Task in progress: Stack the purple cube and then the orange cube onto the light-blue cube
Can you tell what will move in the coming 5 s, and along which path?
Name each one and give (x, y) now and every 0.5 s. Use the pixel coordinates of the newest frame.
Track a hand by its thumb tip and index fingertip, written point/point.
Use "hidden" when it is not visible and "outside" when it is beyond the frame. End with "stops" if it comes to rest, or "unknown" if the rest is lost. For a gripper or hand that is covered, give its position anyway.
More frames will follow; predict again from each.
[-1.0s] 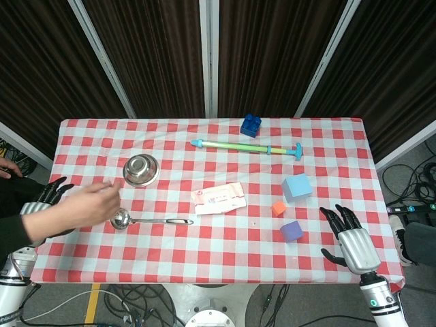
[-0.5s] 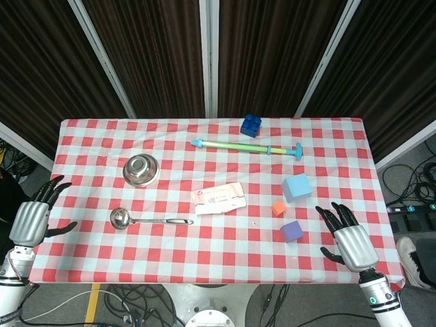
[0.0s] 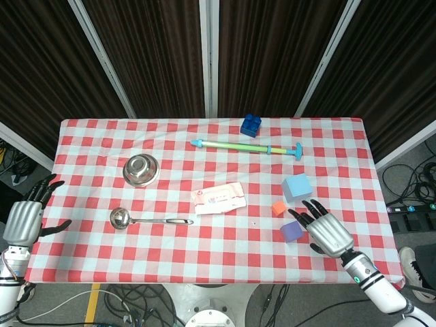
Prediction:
purple cube: (292, 232) (292, 232) (292, 231) (297, 219) (308, 195) (312, 180) (306, 182) (305, 183) (302, 185) hidden (304, 183)
left robot hand: (72, 221)/(65, 182) (69, 221)/(61, 182) (68, 220)/(59, 181) (68, 220)/(59, 181) (69, 219)/(61, 181) (71, 216)/(63, 177) (71, 213)/(63, 175) (69, 216)/(60, 177) (67, 216)/(58, 177) (65, 215)/(55, 176) (62, 213)/(51, 174)
right robot hand: (311, 245)/(288, 210) (298, 242)/(276, 210) (296, 239)/(274, 207) (302, 228)/(281, 194) (312, 205)/(292, 168) (314, 188)/(295, 153) (309, 189)/(290, 156) (308, 190)/(289, 157) (303, 195)/(281, 160) (295, 200)/(268, 164) (290, 215)/(260, 184)

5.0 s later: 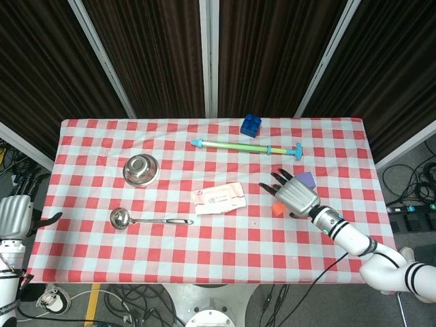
orange cube: (279, 208) (279, 208) (279, 208) (279, 207) (279, 198) (284, 178) (299, 170) (309, 174) (309, 177) stops
right robot hand: (290, 215)/(260, 184) (287, 219)/(258, 190) (283, 217)/(255, 190) (280, 213)/(253, 187) (280, 205)/(254, 177) (285, 185)/(259, 153) (299, 177)/(278, 141) (309, 180)/(290, 143) (309, 183)/(290, 147) stops

